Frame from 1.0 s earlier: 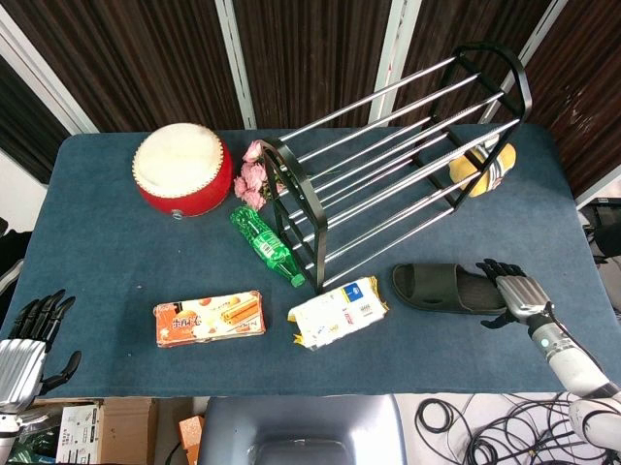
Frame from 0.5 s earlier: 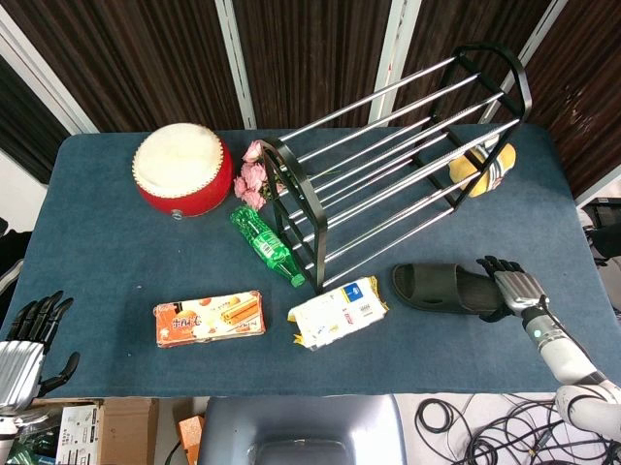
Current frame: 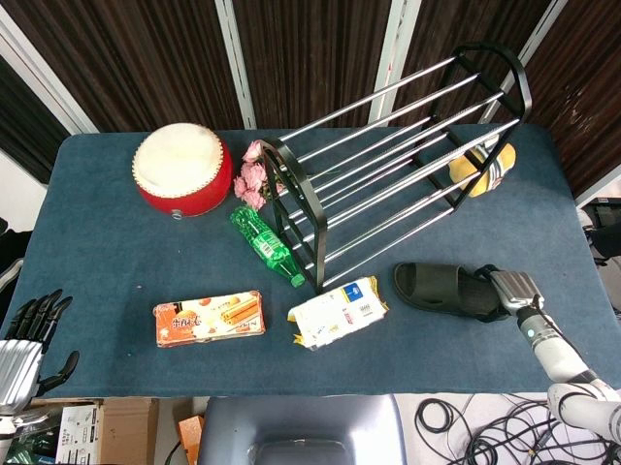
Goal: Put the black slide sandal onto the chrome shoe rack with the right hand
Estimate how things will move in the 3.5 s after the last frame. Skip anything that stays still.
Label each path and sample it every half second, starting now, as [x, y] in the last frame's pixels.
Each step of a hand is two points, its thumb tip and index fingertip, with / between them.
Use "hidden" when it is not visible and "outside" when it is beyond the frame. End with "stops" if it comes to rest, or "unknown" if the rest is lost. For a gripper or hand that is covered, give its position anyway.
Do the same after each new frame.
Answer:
black slide sandal: [452, 290] [463, 252] [434, 222] [403, 205] [390, 198] [379, 201] stops
right robot hand: [479, 318]/[475, 275] [479, 286]/[487, 245] [445, 258]/[458, 223] [415, 241]/[430, 206] [403, 234]/[422, 196] [401, 237]/[421, 191] [407, 248]/[427, 197] [485, 281]/[502, 220]

